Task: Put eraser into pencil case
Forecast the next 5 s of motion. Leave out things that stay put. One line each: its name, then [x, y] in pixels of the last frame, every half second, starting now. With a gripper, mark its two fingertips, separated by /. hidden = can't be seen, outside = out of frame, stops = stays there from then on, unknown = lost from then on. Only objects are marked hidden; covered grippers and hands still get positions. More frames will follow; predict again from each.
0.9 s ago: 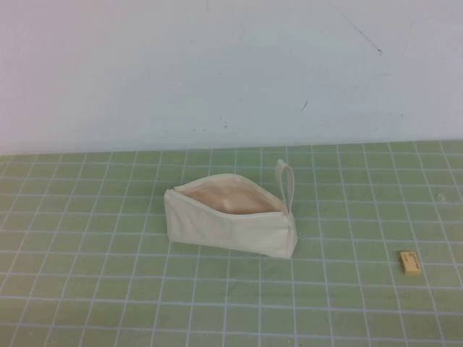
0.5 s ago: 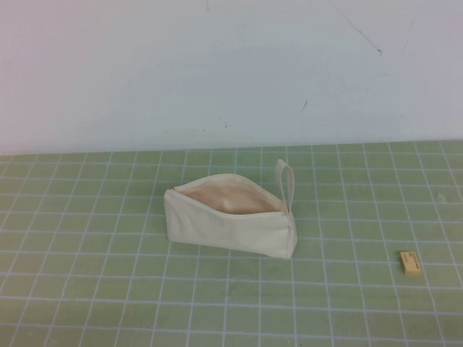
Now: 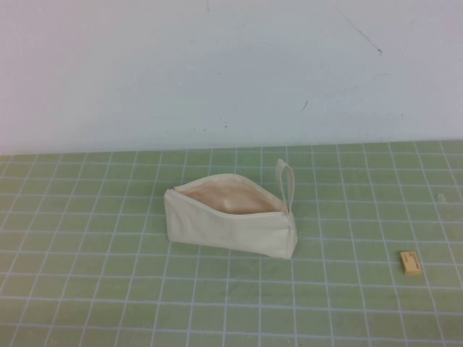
small yellow eraser: [410, 262] [410, 262] [410, 262] [410, 262] [410, 262] [410, 262] [412, 264] [360, 208] [308, 153] hidden hidden
robot's right gripper: outside outside outside outside outside [404, 255]/[419, 244] [397, 263]/[418, 256] [402, 272]/[412, 268] [336, 167]/[343, 164] [235, 153]/[239, 145] [236, 123]/[240, 114]

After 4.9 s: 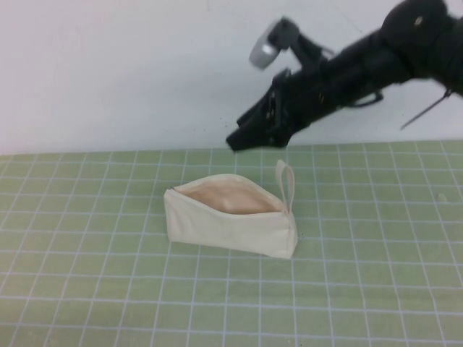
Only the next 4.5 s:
robot's right gripper: [232, 142]/[241, 127] outside outside outside outside outside outside outside outside outside

